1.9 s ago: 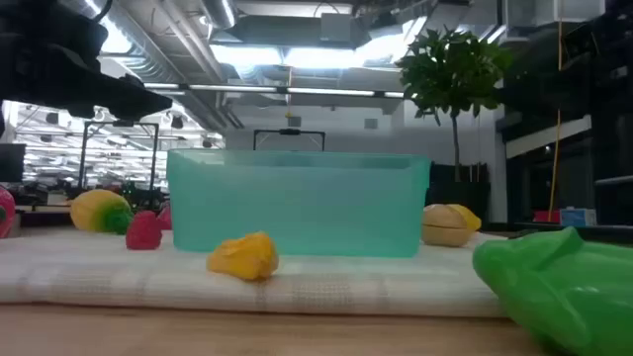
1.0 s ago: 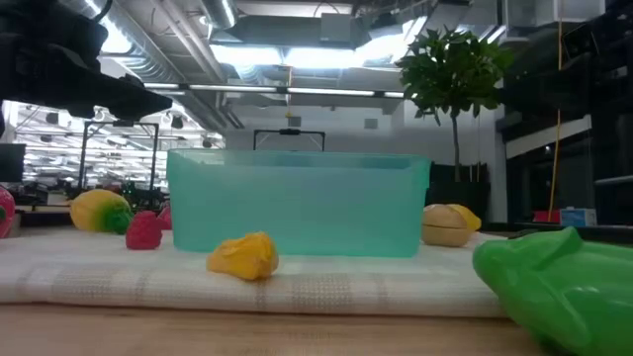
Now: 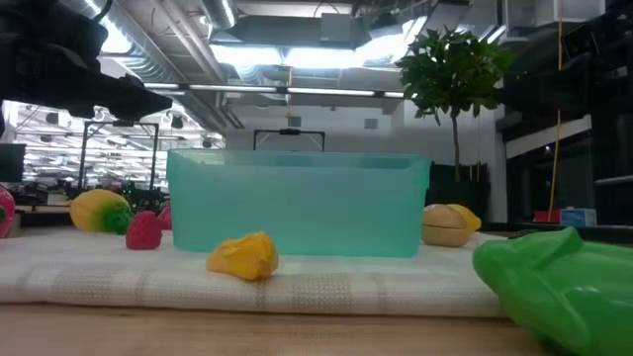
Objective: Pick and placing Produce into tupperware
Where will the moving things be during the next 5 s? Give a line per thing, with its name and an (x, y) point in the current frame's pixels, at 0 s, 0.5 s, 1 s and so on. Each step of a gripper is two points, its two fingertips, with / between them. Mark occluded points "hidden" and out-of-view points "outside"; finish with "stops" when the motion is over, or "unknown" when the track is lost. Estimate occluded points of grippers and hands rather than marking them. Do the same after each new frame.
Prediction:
robot's left gripper: (169, 105)/(136, 95) (169, 105)/(136, 95) (169, 105)/(136, 95) (169, 105)/(136, 95) (174, 109)/(149, 102) (178, 102)/(160, 92) (187, 97)/(172, 86) (215, 90)/(204, 80) (227, 103)/(221, 95) (229, 115)/(224, 109) (215, 134)/(209, 130)
robot's right gripper: (508, 79)/(495, 87) (508, 79)/(495, 87) (507, 75)/(495, 82) (507, 74)/(495, 85) (507, 73)/(495, 86) (501, 56)/(491, 71) (488, 64)/(480, 76) (459, 65)/(453, 74) (441, 69)/(436, 78) (429, 80)/(425, 89) (443, 116)/(440, 125)

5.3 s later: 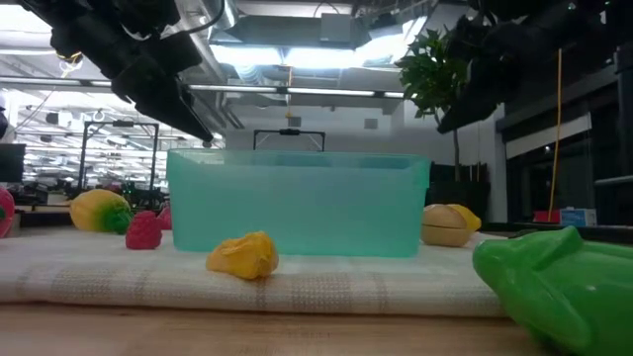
yellow toy lemon: (461, 222) (461, 222) (461, 222) (461, 222) (462, 222) (462, 222) (464, 221) (455, 203) (430, 169) (412, 150) (421, 81)
robot's right gripper: (443, 117)/(440, 125) (445, 118)/(441, 130) (458, 153)/(450, 164) (462, 192)/(459, 200) (452, 222)/(451, 226) (450, 233)/(449, 235) (450, 234)/(450, 235) (446, 209)/(447, 211) (420, 183)/(423, 187) (401, 148)/(403, 156) (410, 68)/(399, 85)

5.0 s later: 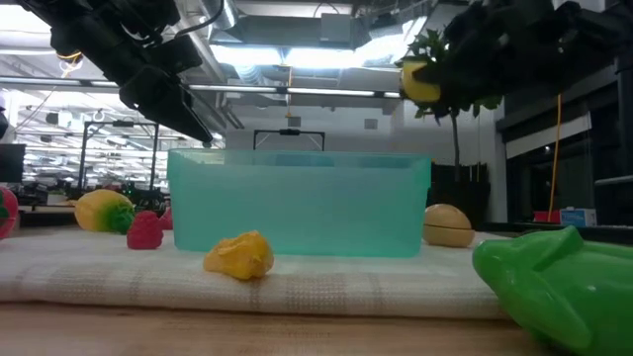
yellow toy lemon: (421, 81) (399, 92) (376, 102) (358, 118) (348, 140) (340, 163) (344, 188) (343, 204) (334, 207) (326, 210) (308, 211)
robot's right gripper: (410, 68)/(399, 85) (399, 81)/(394, 95) (370, 106)/(369, 118) (343, 99)/(343, 110) (338, 130)/(336, 141) (334, 171)/(331, 177) (329, 198)/(326, 200) (330, 199)/(327, 201) (327, 164)/(325, 169) (340, 100)/(337, 107) (339, 91)/(340, 95)

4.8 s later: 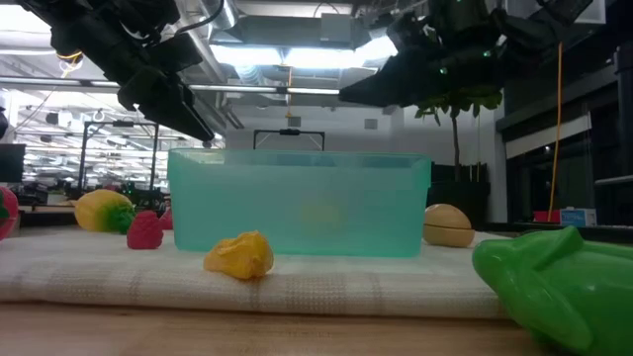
yellow toy lemon: (320, 212) (290, 211) (259, 211) (246, 211) stops
robot's left gripper: (212, 138)/(207, 139) (213, 137)/(207, 140) (212, 138)/(210, 139) (209, 149)/(212, 145) (217, 159)/(222, 157) (216, 175)/(223, 170) (213, 195)/(220, 192) (211, 213)/(218, 213) (215, 221)/(222, 222) (210, 225)/(216, 229) (210, 226)/(216, 229)
robot's right gripper: (338, 89)/(338, 93) (339, 92)/(340, 96) (339, 93)/(341, 98) (340, 94)/(342, 99) (342, 101)/(343, 105) (343, 104)/(344, 108) (343, 105)/(344, 109) stops

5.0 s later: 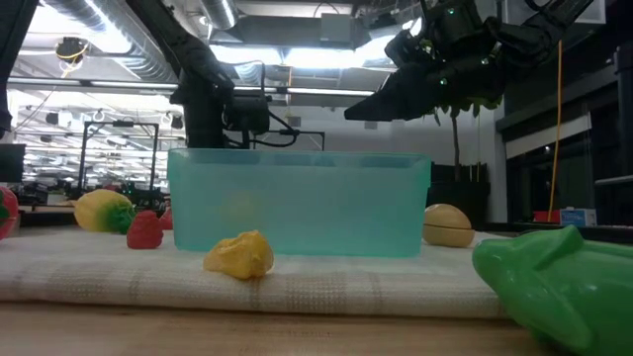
round orange toy fruit: hidden hidden hidden hidden (194, 82) (198, 81) (208, 83) (228, 102) (254, 94) (279, 105) (297, 123)
robot's left gripper: (210, 226)/(216, 229) (211, 226)/(216, 228) (218, 218)/(221, 221) (218, 168)/(221, 167) (217, 120)/(210, 108) (210, 86)/(190, 71) (219, 92)/(208, 79) (242, 114)/(234, 101) (268, 106)/(259, 93) (292, 115)/(284, 104) (313, 131)/(308, 122)
robot's right gripper: (344, 109)/(345, 112) (344, 109)/(345, 112) (344, 109)/(345, 112) (345, 111)/(345, 113) (345, 112)/(346, 114) (344, 120)/(344, 123) (342, 116)/(343, 119) (342, 115)/(343, 118) (340, 109)/(342, 115) (366, 72)/(356, 88) (406, 57)/(392, 71)

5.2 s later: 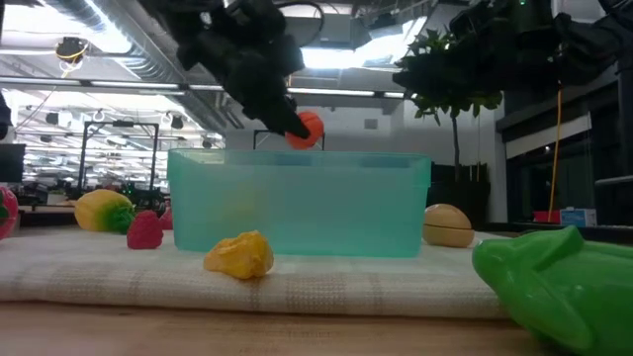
round orange toy fruit: (304, 131) (299, 160) (295, 189) (293, 199) (292, 205) (291, 211) stops
robot's left gripper: (312, 142)/(305, 135) (300, 146)/(289, 140) (295, 198)/(283, 196) (294, 210)/(280, 209) (285, 183)/(274, 179) (269, 114)/(256, 106) (236, 91)/(218, 79) (224, 111)/(204, 101) (224, 113)/(207, 103) (226, 116)/(211, 109) (225, 117)/(211, 109)
robot's right gripper: (406, 57)/(392, 72) (404, 61)/(392, 75) (404, 63)/(392, 77) (403, 67)/(392, 80) (405, 76)/(393, 90) (403, 79)/(393, 92) (405, 77)/(393, 92) (396, 97)/(398, 110) (396, 110)/(401, 122) (400, 112)/(408, 124) (390, 135)/(399, 144)

